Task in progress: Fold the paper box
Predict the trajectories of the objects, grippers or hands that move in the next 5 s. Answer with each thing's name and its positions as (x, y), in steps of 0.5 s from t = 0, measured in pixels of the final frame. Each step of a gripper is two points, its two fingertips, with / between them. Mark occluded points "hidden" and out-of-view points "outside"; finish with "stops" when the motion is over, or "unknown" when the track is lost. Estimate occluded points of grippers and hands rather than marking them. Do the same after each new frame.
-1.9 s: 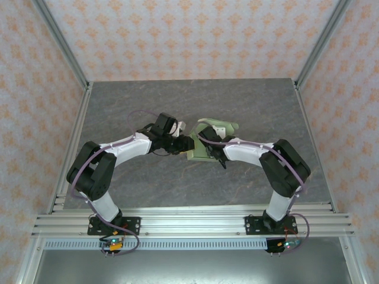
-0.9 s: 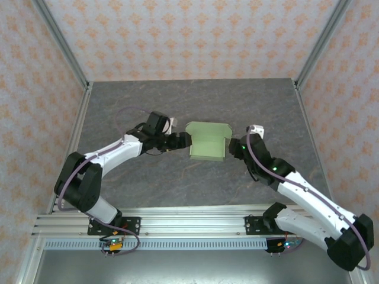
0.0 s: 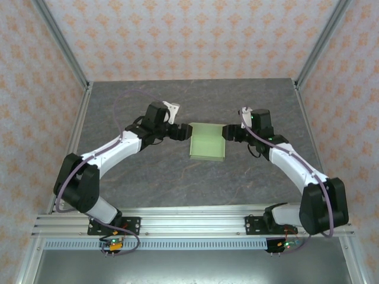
green paper box: (208, 141) (206, 141) (208, 141) (209, 146) (209, 149) (209, 149) (208, 148) (208, 148) (210, 148) stops
robot's left gripper: (175, 125)/(191, 129) (184, 126)/(192, 128) (191, 128)/(197, 129) (194, 138)/(200, 139) (187, 149)/(195, 150) (181, 138)/(194, 141) (183, 140)/(195, 143) (187, 139)/(198, 142) (193, 139)/(203, 140) (197, 145)/(206, 144) (195, 149)/(205, 149)
robot's right gripper: (224, 130)/(237, 129) (222, 131)/(230, 131) (221, 129)/(226, 130) (222, 137)/(227, 138) (222, 148)/(228, 149) (224, 145)/(234, 147) (222, 143)/(231, 144) (220, 142)/(228, 142) (219, 143)/(226, 143) (220, 148)/(227, 149) (222, 151)/(230, 152)

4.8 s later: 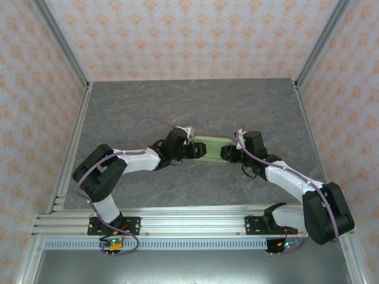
robot's left gripper: (196, 150)/(206, 149) (191, 143)/(203, 143) (167, 126)/(184, 124) (179, 132)/(195, 133) (176, 149)/(191, 150) (177, 145)/(191, 146) (184, 146)/(196, 147) (188, 150)/(194, 150) (188, 148)/(199, 149) (189, 151)/(197, 152) (193, 151)/(197, 152)
robot's right gripper: (222, 151)/(228, 152) (225, 148)/(234, 149) (234, 135)/(247, 140) (228, 131)/(240, 134) (225, 153)/(236, 156) (226, 151)/(236, 154) (227, 149)/(235, 151) (227, 151)/(234, 153) (225, 152)/(232, 154) (225, 151)/(234, 152) (223, 150)/(235, 154)

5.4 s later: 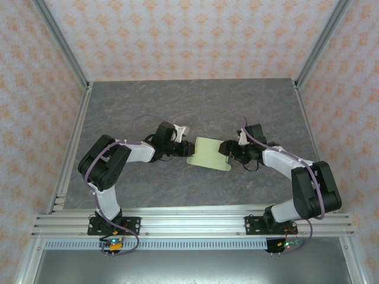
green paper box: (211, 154) (210, 152) (209, 151) (208, 149) (206, 148) (205, 147) (203, 147) (201, 152) (200, 156) (199, 158) (198, 160)
robot's left gripper: (193, 150)/(195, 150) (192, 149)/(195, 149) (191, 149)/(194, 149) (187, 150)/(194, 150) (184, 141)/(198, 158) (194, 147)/(199, 165) (200, 146)/(202, 154) (199, 149)/(200, 158) (194, 160)/(194, 169) (197, 158)/(198, 168) (199, 150)/(201, 164)
robot's right gripper: (220, 150)/(231, 156) (218, 150)/(227, 157) (218, 144)/(224, 153) (219, 143)/(222, 149) (218, 142)/(221, 149) (215, 142)/(218, 149) (215, 141)/(217, 149) (222, 138)/(228, 148) (231, 141)/(244, 144) (230, 148)/(244, 150) (228, 152)/(240, 153)

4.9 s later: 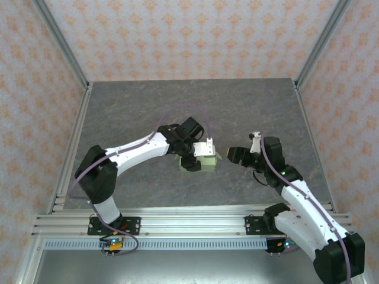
robot's left gripper: (199, 154)/(200, 167) (185, 132)/(196, 148) (159, 147)/(177, 155) (171, 151)/(181, 156) (180, 148)/(184, 150) (173, 150)/(183, 154) (178, 153)/(180, 154) stops
robot's right gripper: (229, 151)/(241, 152) (223, 151)/(234, 150) (215, 156)/(226, 153) (213, 159)/(220, 157) (213, 155)/(219, 154) (214, 155)/(219, 155) (212, 155)/(218, 155) (212, 154)/(217, 154) (213, 154)/(218, 153) (213, 153)/(219, 153) (213, 151)/(222, 151)

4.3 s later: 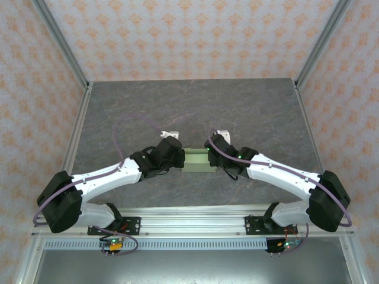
green paper box: (199, 160) (200, 163) (200, 164) (199, 163) (198, 163) (197, 162) (196, 162) (195, 162) (194, 161) (191, 159) (193, 158)
robot's left gripper: (181, 154)/(183, 154) (181, 154)/(181, 154) (180, 155)/(180, 155) (179, 154)/(179, 154) (178, 154)/(178, 154) (177, 154)/(177, 154) (175, 153)/(175, 153) (176, 153)/(176, 153) (178, 152)/(178, 152) (166, 153)/(179, 155) (162, 144)/(179, 145)
robot's right gripper: (214, 153)/(218, 153) (214, 151)/(220, 151) (215, 149)/(222, 149) (215, 154)/(222, 155) (213, 157)/(215, 158) (212, 157)/(214, 157) (215, 162)/(226, 156) (207, 164)/(215, 144) (198, 164)/(199, 149) (197, 161)/(198, 153) (196, 160)/(197, 152)

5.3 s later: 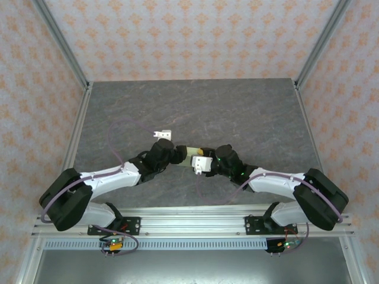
green paper box: (194, 157) (194, 157) (194, 157) (195, 157) (193, 156) (191, 155) (190, 155) (189, 155) (188, 158) (185, 160) (185, 160)
robot's left gripper: (169, 148)/(183, 148) (171, 148)/(184, 146) (171, 149)/(183, 147) (169, 149)/(182, 147) (169, 148)/(182, 147) (160, 148)/(175, 147) (158, 162)/(173, 162) (151, 156)/(169, 155) (129, 156)/(150, 151) (125, 147)/(147, 141) (104, 142)/(126, 135)
robot's right gripper: (197, 162)/(199, 152) (201, 159)/(204, 146) (210, 167)/(212, 154) (209, 168)/(211, 155) (202, 166)/(203, 153) (201, 165)/(201, 152) (202, 167)/(202, 152) (193, 155)/(194, 138) (194, 163)/(194, 151) (202, 164)/(206, 146) (218, 155)/(229, 136)

